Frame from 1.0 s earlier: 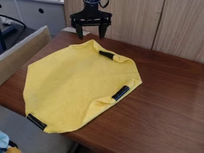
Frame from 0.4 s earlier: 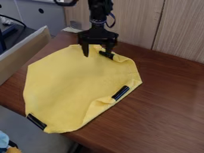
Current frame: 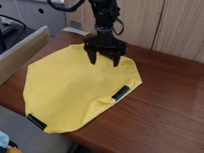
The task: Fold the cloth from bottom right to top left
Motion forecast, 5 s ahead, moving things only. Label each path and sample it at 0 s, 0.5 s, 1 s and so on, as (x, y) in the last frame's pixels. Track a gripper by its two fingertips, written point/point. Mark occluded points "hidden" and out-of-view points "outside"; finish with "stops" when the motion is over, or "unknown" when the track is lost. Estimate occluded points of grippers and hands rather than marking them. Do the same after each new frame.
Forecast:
yellow cloth with black tape: (76, 84) (76, 84) (76, 84) (75, 84) (75, 83) (74, 80) (70, 77) (66, 77) (65, 77) (64, 77) (63, 78)
black robot gripper: (93, 64)/(115, 67) (106, 81)/(128, 88) (113, 89)/(131, 96) (117, 90)/(126, 93) (120, 90)/(123, 91) (112, 75)/(115, 75) (97, 60)/(101, 60) (82, 62)/(86, 63) (79, 64)/(85, 64) (78, 65)/(92, 65) (76, 66)/(95, 66)

